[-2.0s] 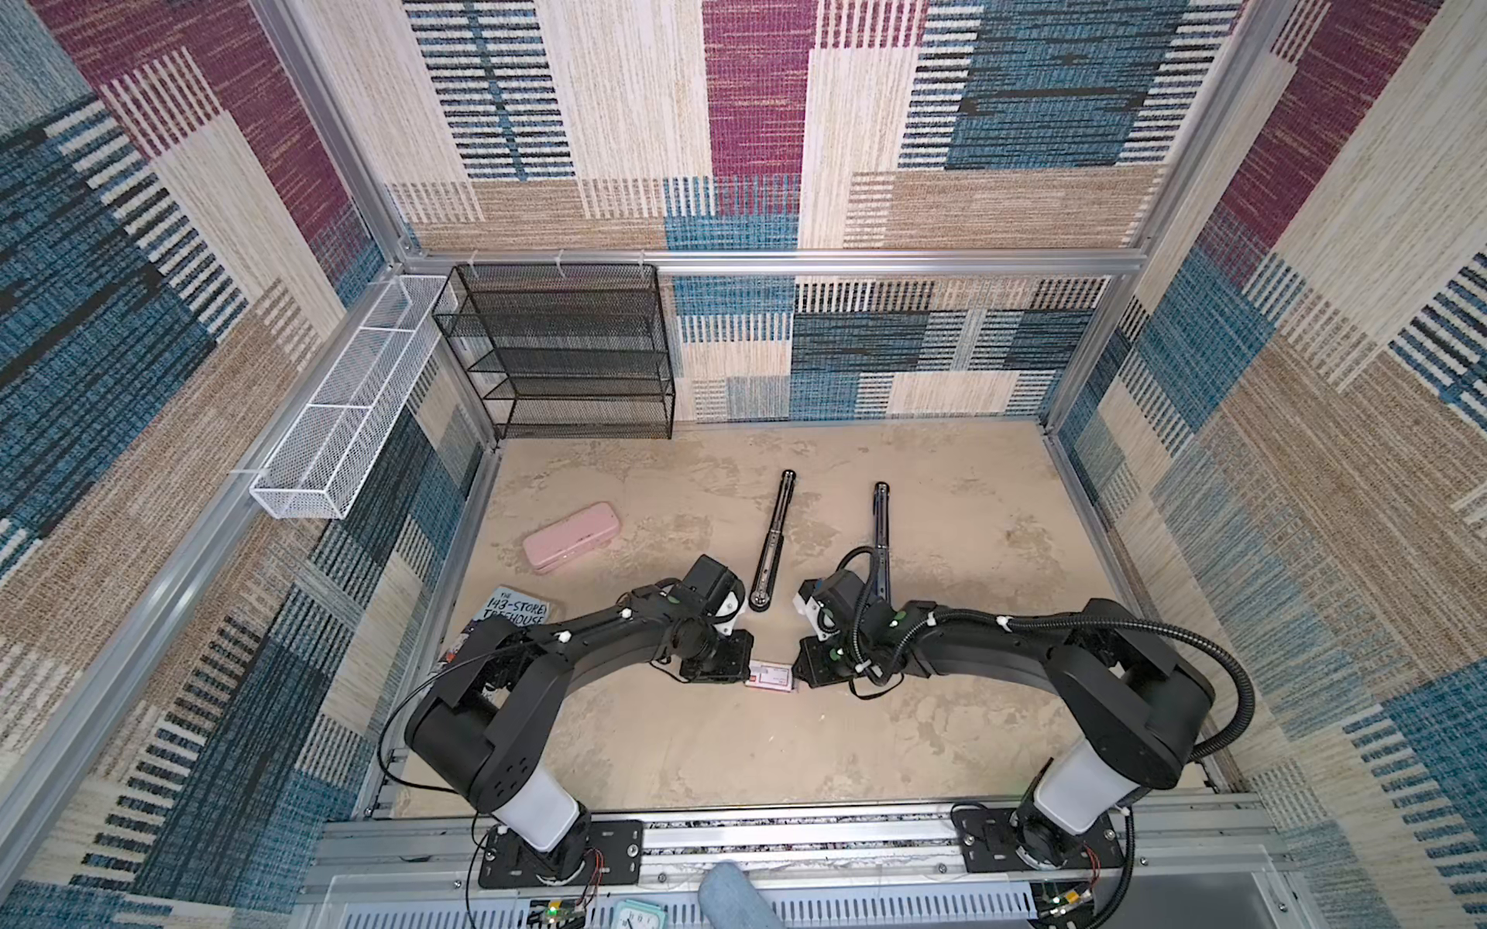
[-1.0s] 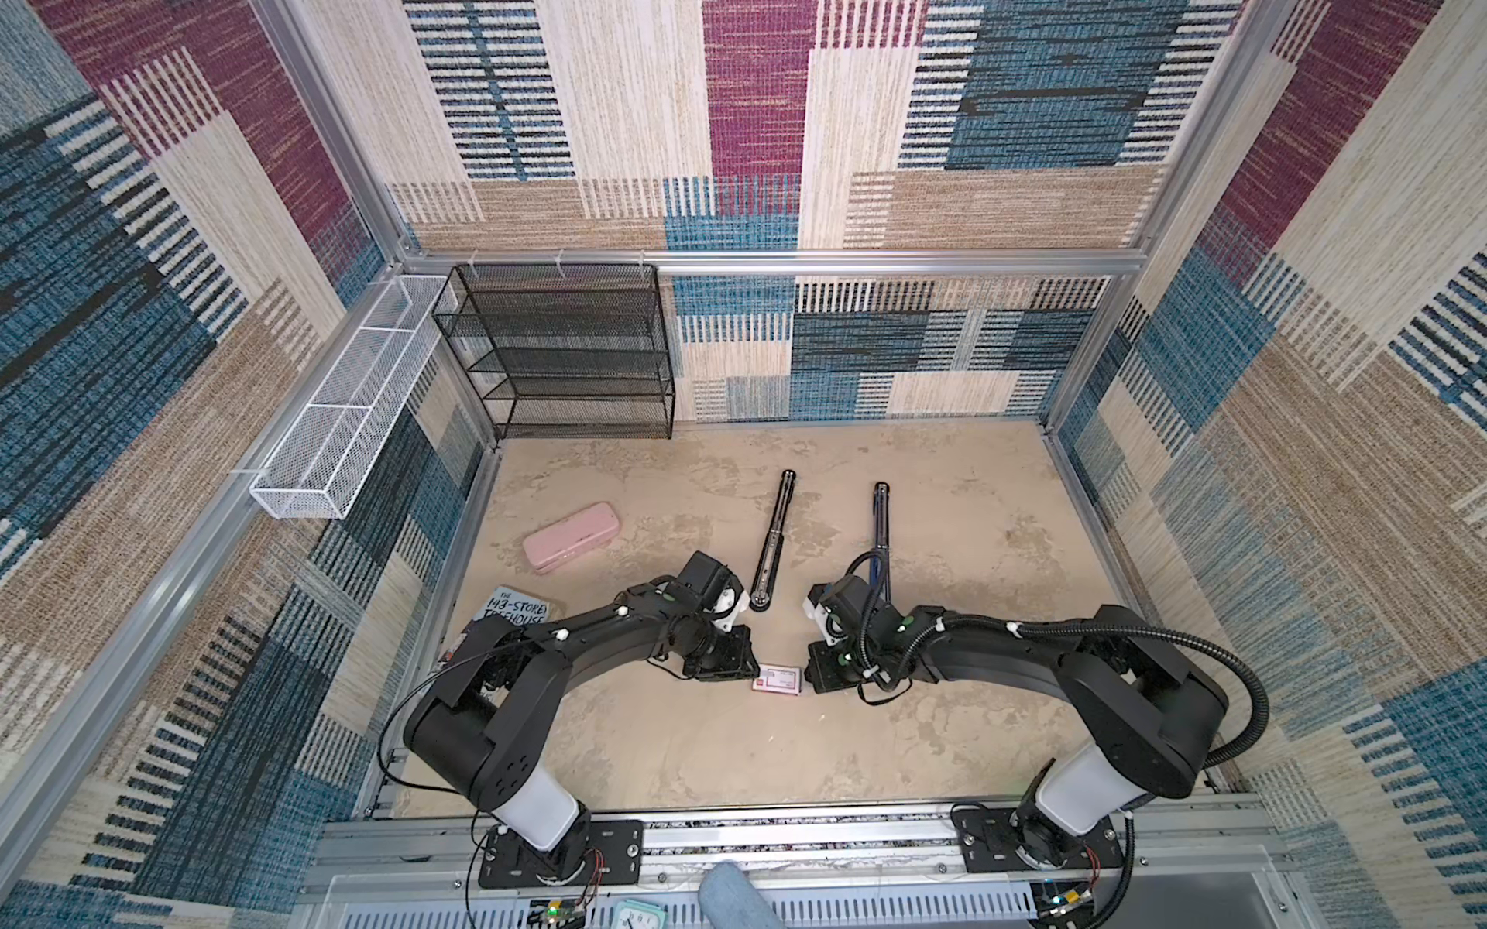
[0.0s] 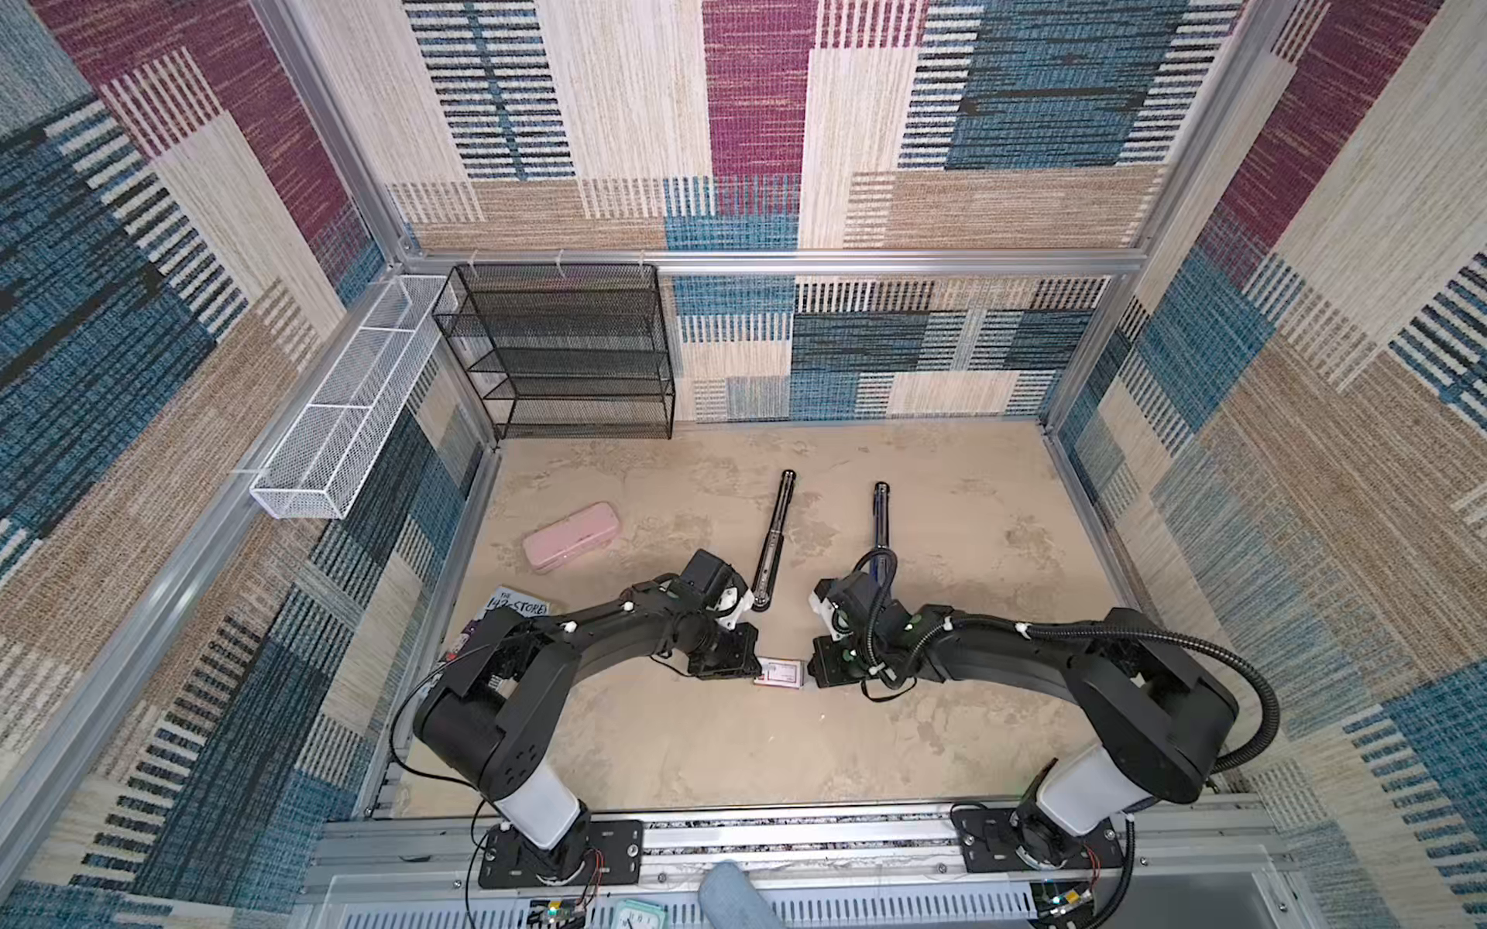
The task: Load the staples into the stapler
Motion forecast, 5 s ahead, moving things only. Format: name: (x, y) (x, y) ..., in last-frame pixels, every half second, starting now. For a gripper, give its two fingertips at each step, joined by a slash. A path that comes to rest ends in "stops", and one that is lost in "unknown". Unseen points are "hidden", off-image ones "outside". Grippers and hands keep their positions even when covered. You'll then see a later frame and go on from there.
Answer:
robot's left gripper: (757, 672)/(757, 672) (758, 672)/(759, 672) (754, 677)/(759, 676) (755, 671)/(765, 669) (762, 672)/(770, 671) (759, 672)/(760, 672) (752, 645)/(774, 645) (760, 621)/(773, 641) (779, 620)/(797, 676) (782, 624)/(789, 678) (793, 626)/(794, 675)

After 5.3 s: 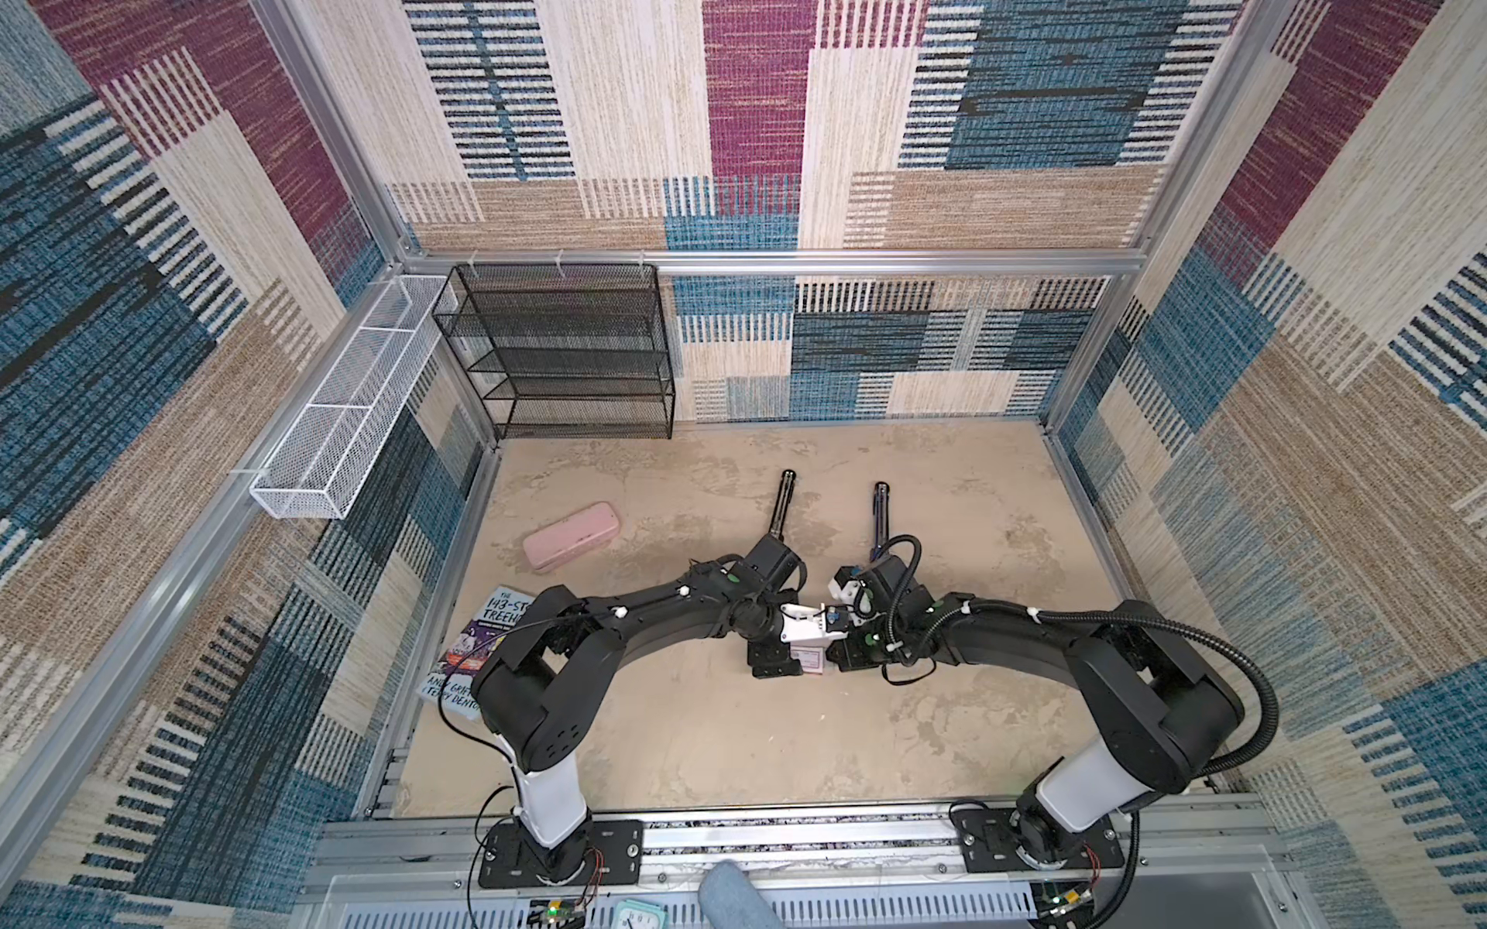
robot's right gripper: (830, 655)/(830, 655) (846, 653)/(847, 653) (845, 655)/(846, 655) (843, 654)/(844, 654) (841, 653)/(842, 653) (846, 650)/(846, 650) (861, 648)/(861, 648) (842, 647)/(843, 647) stops

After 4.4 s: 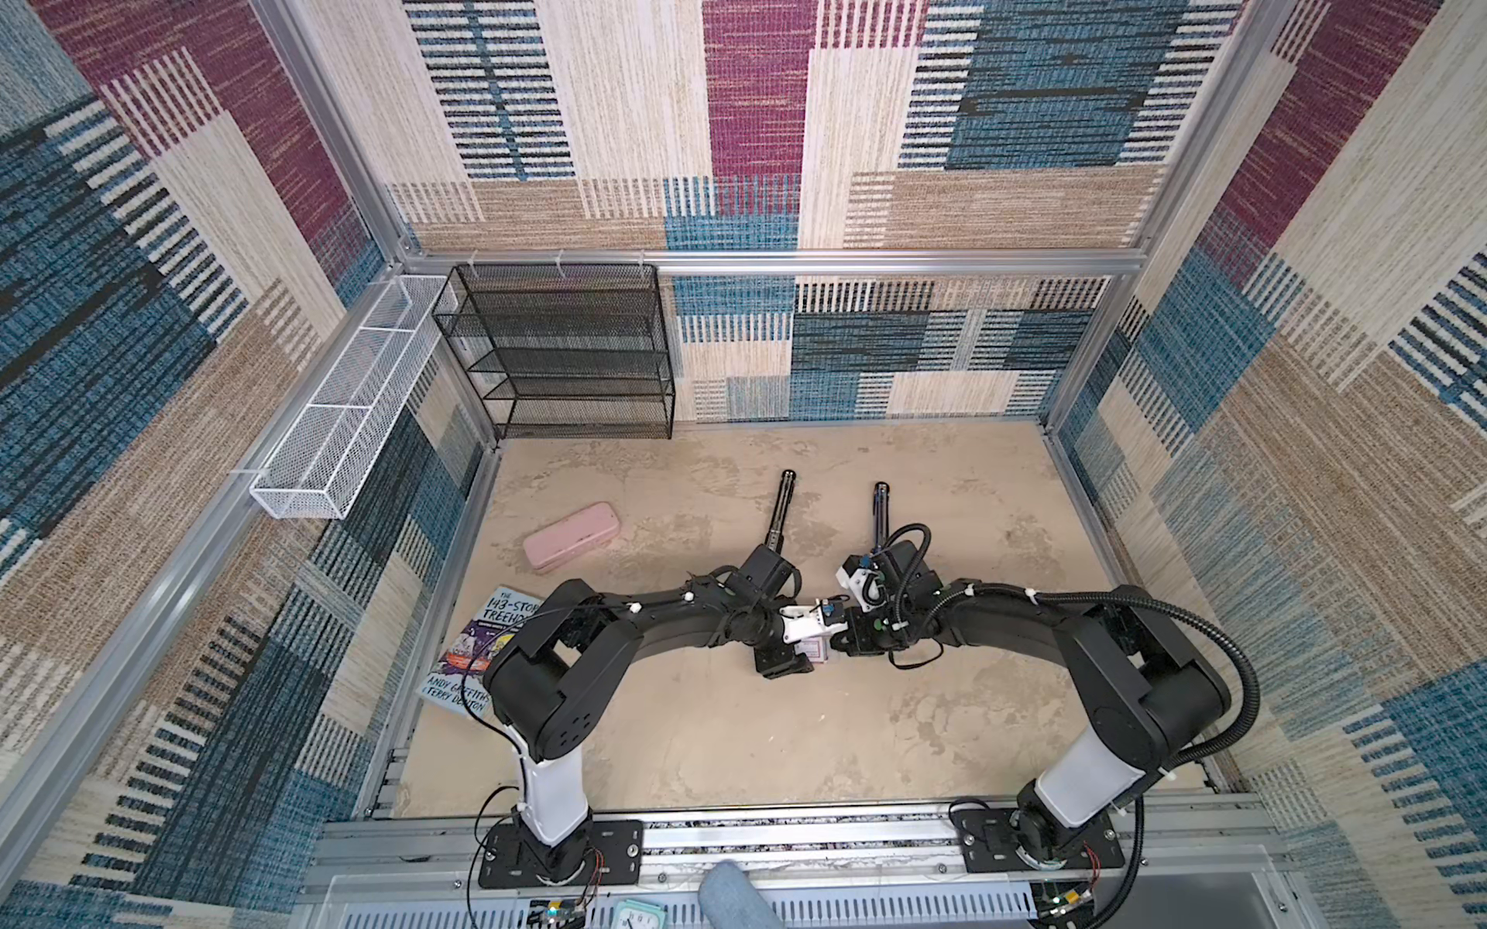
red and white staple box: (806, 648) (811, 648) (819, 648) (820, 650) (801, 667) (779, 668) (757, 659) (746, 655) stops
silver staple strip: hidden hidden (841, 648) (841, 650) (824, 667) (802, 668) (781, 659) stops
robot's left gripper: (804, 636)/(810, 671) (803, 639)/(807, 664) (804, 640)/(809, 664) (798, 638)/(804, 670) (786, 624)/(797, 659) (757, 609)/(776, 638) (706, 585)/(755, 615) (715, 602)/(756, 610) (773, 644)/(789, 644) (774, 662)/(787, 662) (779, 658)/(788, 658)
robot's right gripper: (831, 646)/(832, 646) (835, 646)/(836, 646) (855, 648)/(856, 648) (861, 646)/(862, 646) (846, 658)/(847, 658) (803, 662)/(804, 662) (781, 651)/(788, 651) (807, 633)/(819, 634) (843, 632)/(855, 633) stops

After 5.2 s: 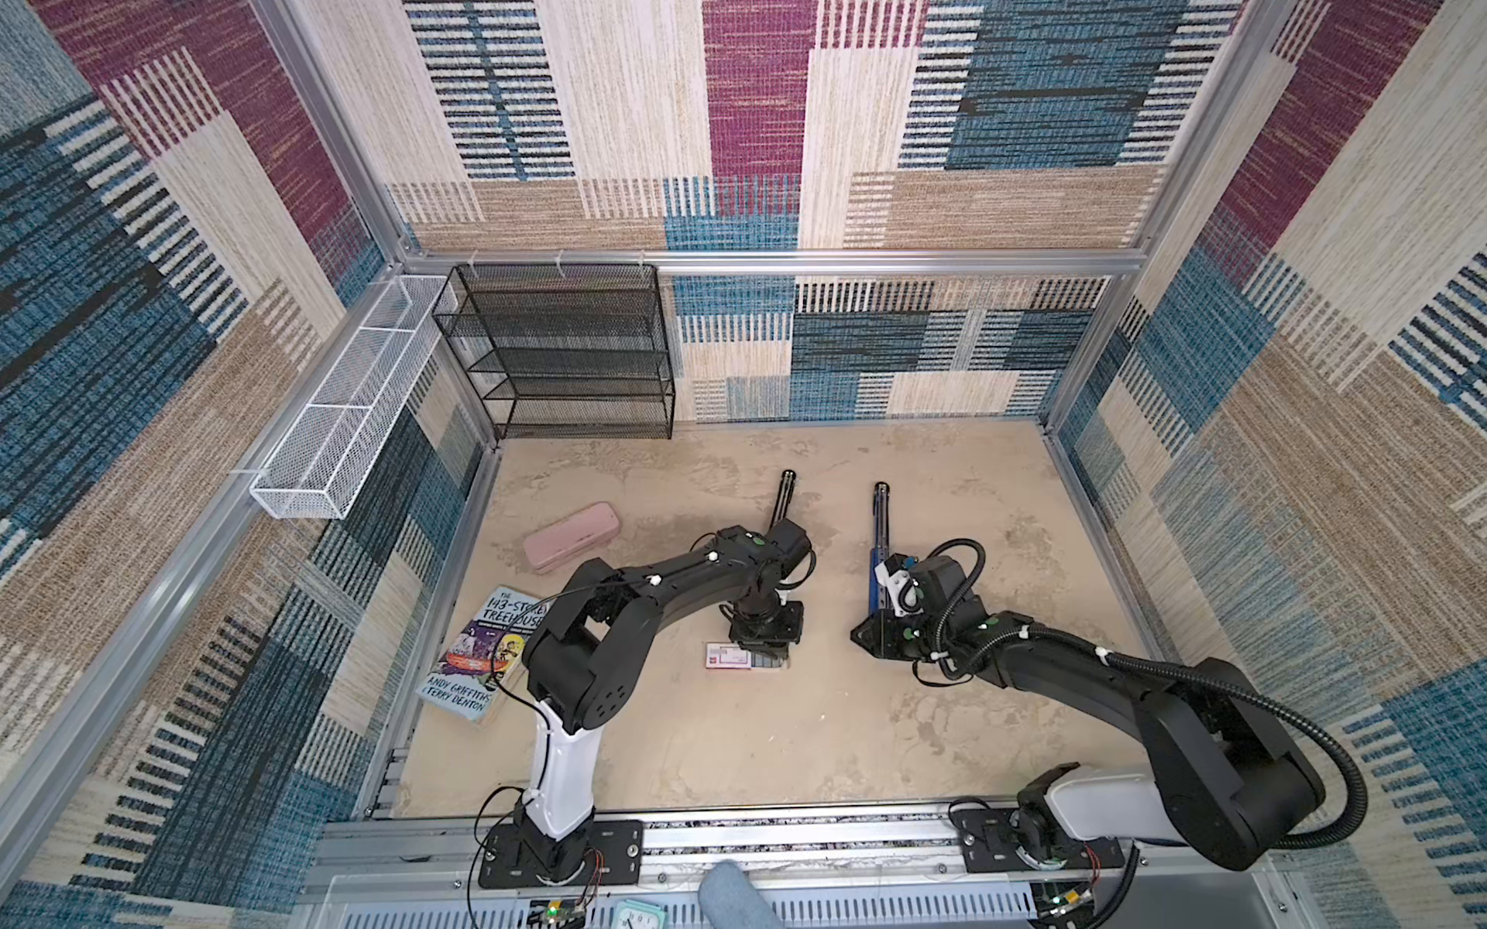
silver staple strip: (769, 655) (769, 654) (769, 650) (795, 623) (820, 597) (829, 588) stops
robot's left gripper: (778, 657)/(787, 657) (778, 661)/(779, 661) (777, 653)/(778, 653) (787, 609)/(788, 609) (820, 597)/(821, 598) (829, 585)/(829, 585) stops
robot's right gripper: (852, 635)/(862, 637) (852, 635)/(862, 636) (851, 632)/(862, 633) (849, 582)/(858, 583) (843, 561)/(845, 559) (851, 570)/(847, 564) (845, 571)/(839, 564) stops

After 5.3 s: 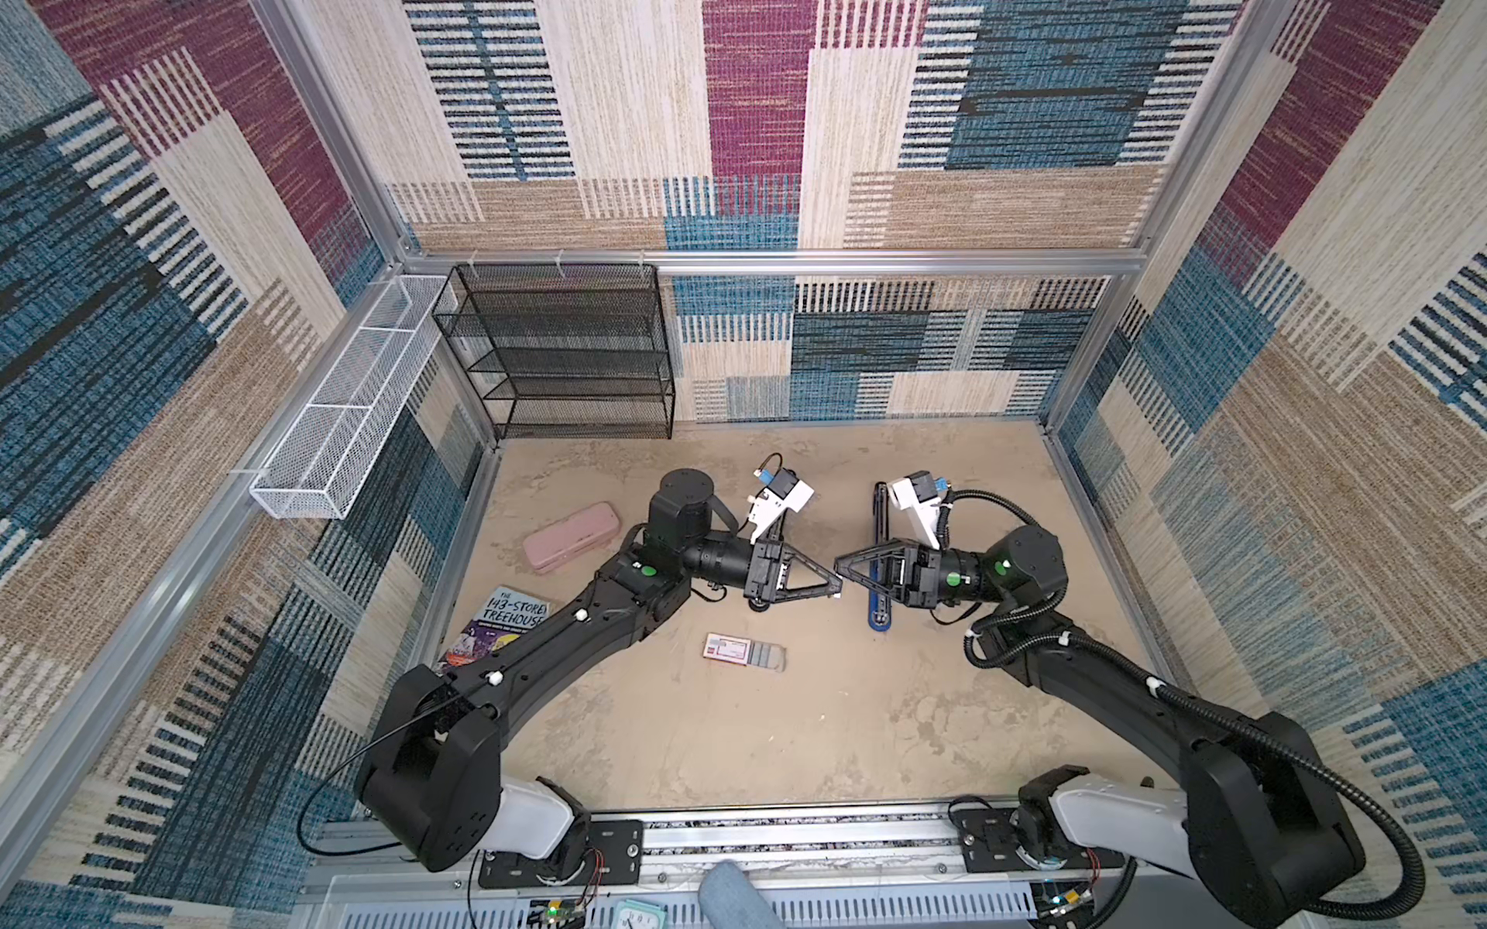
silver staple strip: (836, 585) (843, 578) (864, 541) hidden hidden hidden hidden hidden hidden hidden hidden
robot's left gripper: (837, 583)/(839, 585) (821, 573)/(824, 574) (779, 578)/(792, 578) (778, 602)/(797, 606) (791, 614)/(810, 619) stops
robot's right gripper: (838, 567)/(836, 565) (846, 558)/(844, 556) (861, 523)/(864, 524) (893, 523)/(899, 525) (886, 538)/(892, 540) stops

